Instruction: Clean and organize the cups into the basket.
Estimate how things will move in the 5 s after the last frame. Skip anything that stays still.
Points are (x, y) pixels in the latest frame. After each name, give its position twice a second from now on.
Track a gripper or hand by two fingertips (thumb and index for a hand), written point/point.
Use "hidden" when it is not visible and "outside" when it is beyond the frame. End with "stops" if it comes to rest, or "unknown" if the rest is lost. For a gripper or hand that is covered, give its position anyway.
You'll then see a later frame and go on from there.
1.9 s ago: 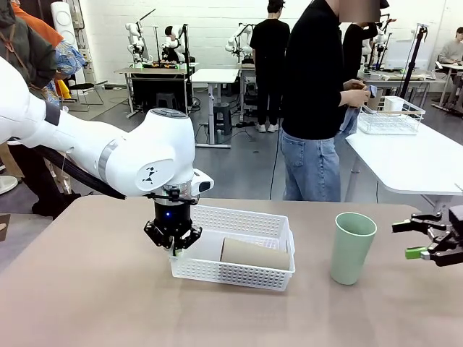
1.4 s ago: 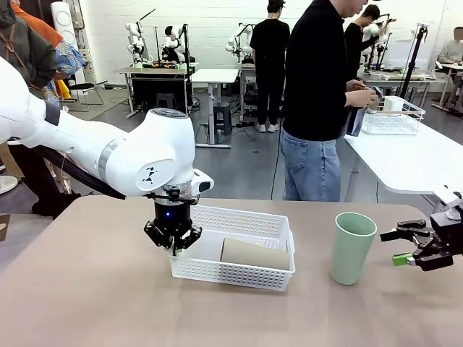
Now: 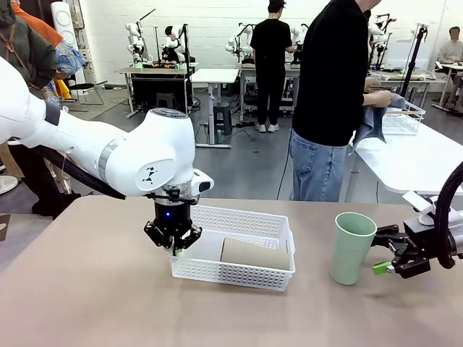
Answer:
light green cup: (352, 248) (347, 249) (348, 249) (351, 248) (353, 247) (377, 223) (392, 190) (382, 189) (302, 195) (275, 208) (270, 206)
blue cloth: (374, 117) (372, 114) (373, 115) (375, 117) (377, 119) (375, 115) (375, 113) (377, 116) hidden hidden (394, 116)
hand on the left: (391, 93)/(395, 98) (387, 91)/(391, 95) (385, 88)/(390, 92) (384, 85)/(389, 89) (384, 82)/(389, 87) (381, 81)/(383, 84) (369, 77)/(365, 75) (379, 86)/(387, 89) outside outside outside
hand on the right: (375, 82)/(381, 86) (372, 86)/(381, 88) (374, 85)/(385, 85) (377, 83)/(390, 79) (380, 81)/(395, 74) (377, 79)/(391, 76) (368, 79)/(374, 82) (369, 88)/(375, 91) outside outside outside
robot's right gripper: (360, 247)/(373, 270) (344, 249)/(358, 271) (331, 251)/(346, 272) (326, 261)/(329, 265) (332, 251)/(346, 271) (364, 212)/(379, 233) (367, 195)/(380, 214) (361, 195)/(372, 213) (294, 202)/(292, 216) (280, 216)/(276, 232) (275, 213)/(272, 228)

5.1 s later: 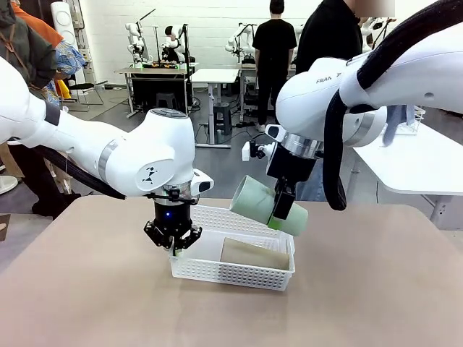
light green cup: (268, 206) (268, 205) (258, 199) (250, 210) (248, 222) (248, 236) (251, 235) stops
brown cup: hidden hidden hidden hidden hidden hidden hidden hidden (371, 86) (376, 96) (382, 131)
blue cloth: (394, 116) (387, 112) (392, 115) (384, 106) (389, 97) (389, 98) (387, 98) hidden (370, 119) (374, 119) (374, 122)
hand on the left: outside outside outside outside (379, 75)/(385, 75) (381, 77)/(389, 78) (383, 76)/(392, 79) outside (389, 85)/(396, 88) (394, 86)/(401, 90) (386, 121)/(402, 121)
robot's right gripper: (274, 213)/(272, 228) (274, 212)/(272, 227) (261, 204)/(261, 222) (254, 215)/(255, 233) (251, 224)/(253, 242) (253, 229)/(255, 248) (254, 224)/(256, 243) (276, 207)/(280, 232) (343, 233)/(354, 260) (362, 235)/(373, 261) (361, 235)/(373, 260)

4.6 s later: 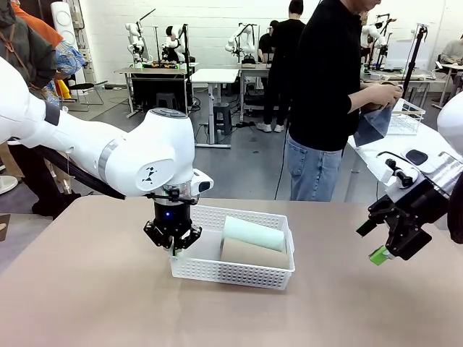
brown cup: (377, 99) (384, 139) (391, 179) (369, 211) (348, 244) stops
blue cloth: (375, 119) (374, 123) (374, 127) (373, 128) (373, 129) (369, 121) (350, 116) (353, 117) (364, 118) (380, 130) (394, 131)
hand on the left: (396, 87)/(402, 90) (384, 129)/(402, 129) (373, 172)/(402, 168) (355, 189)/(386, 192) (337, 205)/(370, 215) (391, 127)/(395, 134) (357, 95)/(360, 106) (362, 96)/(364, 106) (379, 90)/(386, 95) (405, 95)/(412, 98) (423, 82)/(429, 86)
hand on the right: (376, 83)/(385, 86) (383, 90)/(391, 93) (391, 97)/(398, 100) (390, 96)/(396, 100) (389, 95)/(395, 100) (381, 87)/(387, 90) (362, 85)/(368, 88) (366, 85)/(372, 89) (378, 85)/(385, 88) (399, 90)/(407, 92) (392, 105)/(398, 106)
robot's right gripper: (362, 235)/(373, 261) (362, 231)/(375, 255) (407, 197)/(422, 221) (441, 201)/(456, 223) (453, 207)/outside (452, 205)/outside (452, 205)/outside (426, 228)/(439, 247) (394, 236)/(407, 258) (372, 239)/(386, 260) (375, 238)/(388, 259)

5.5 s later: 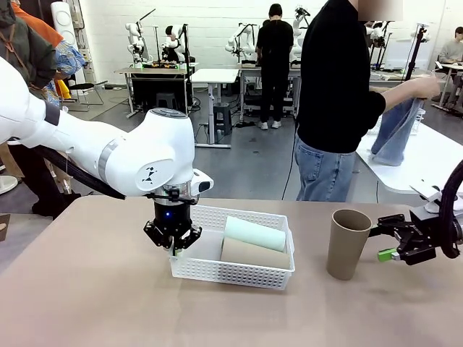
brown cup: (348, 244) (348, 244) (346, 244) (345, 244) (343, 245) (341, 242) (361, 200) (351, 183) (319, 188) (286, 194) (270, 201)
blue cloth: (397, 127) (419, 123) (419, 146) (403, 155) (404, 154) (404, 155) (408, 144) (411, 142) (413, 150) (414, 158) (415, 161)
hand on the left: (435, 79)/(440, 86) (450, 86)/(455, 94) (425, 129)/(427, 139) (427, 152)/(435, 159) (427, 155)/(434, 161) (418, 143)/(427, 150) (397, 131)/(407, 139) outside outside outside outside
hand on the right: (391, 90)/(399, 93) (406, 81)/(414, 87) (387, 103)/(391, 109) outside outside outside outside outside outside outside outside
robot's right gripper: (366, 236)/(379, 257) (359, 237)/(373, 258) (344, 243)/(358, 263) (331, 246)/(344, 265) (328, 250)/(334, 258) (327, 246)/(336, 256) (345, 198)/(364, 215) (347, 183)/(364, 200) (344, 187)/(361, 204) (283, 194)/(289, 207) (270, 216)/(269, 229)

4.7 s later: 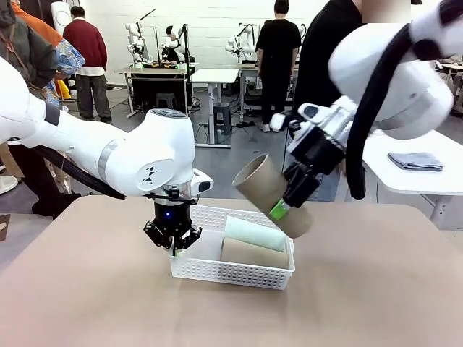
brown cup: (273, 196) (268, 205) (265, 210) (263, 214) (259, 222) (258, 225) (258, 228) stops
hand on the left: outside (343, 178)/(347, 181) (343, 180)/(347, 183) (341, 183)/(347, 186) (335, 187)/(344, 189) (335, 190)/(344, 193) (336, 194)/(344, 197) stops
robot's right gripper: (272, 202)/(274, 215) (268, 216)/(267, 229) (268, 216)/(267, 229) (266, 219)/(264, 234) (260, 226)/(258, 241) (256, 227)/(253, 242) (261, 225)/(258, 242) (262, 225)/(260, 242) (263, 214)/(261, 232) (304, 190)/(310, 209) (339, 203)/(354, 225)

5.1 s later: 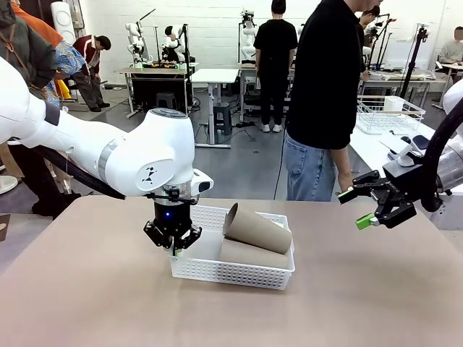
white perforated plastic basket: (233, 248) (233, 248) (233, 248) (233, 248) (233, 248) (233, 248) (233, 248) (233, 248) (233, 248) (233, 248) (185, 236)
light green cup: (253, 236) (253, 236) (253, 236) (253, 236) (253, 236) (253, 236) (253, 236) (253, 236) (253, 236) (253, 236) (206, 222)
beige cup: (254, 257) (254, 257) (254, 257) (254, 257) (254, 257) (254, 257) (254, 257) (254, 257) (254, 257) (254, 257) (204, 243)
brown cup: (257, 229) (257, 229) (257, 229) (257, 229) (257, 229) (257, 229) (257, 229) (257, 229) (257, 229) (257, 229) (208, 216)
robot's left gripper: (175, 258)/(174, 258) (175, 258)/(174, 258) (175, 258)/(174, 258) (175, 258)/(174, 258) (175, 258)/(174, 258) (175, 258)/(174, 258) (175, 258)/(174, 258) (175, 258)/(174, 258) (175, 258)/(174, 258) (175, 258)/(174, 258) (135, 250)/(134, 250)
robot's right gripper: (341, 202)/(357, 225) (338, 203)/(353, 225) (338, 203)/(353, 225) (338, 203)/(353, 225) (344, 217)/(362, 229) (383, 206)/(417, 188) (426, 223)/(449, 194) outside outside outside outside

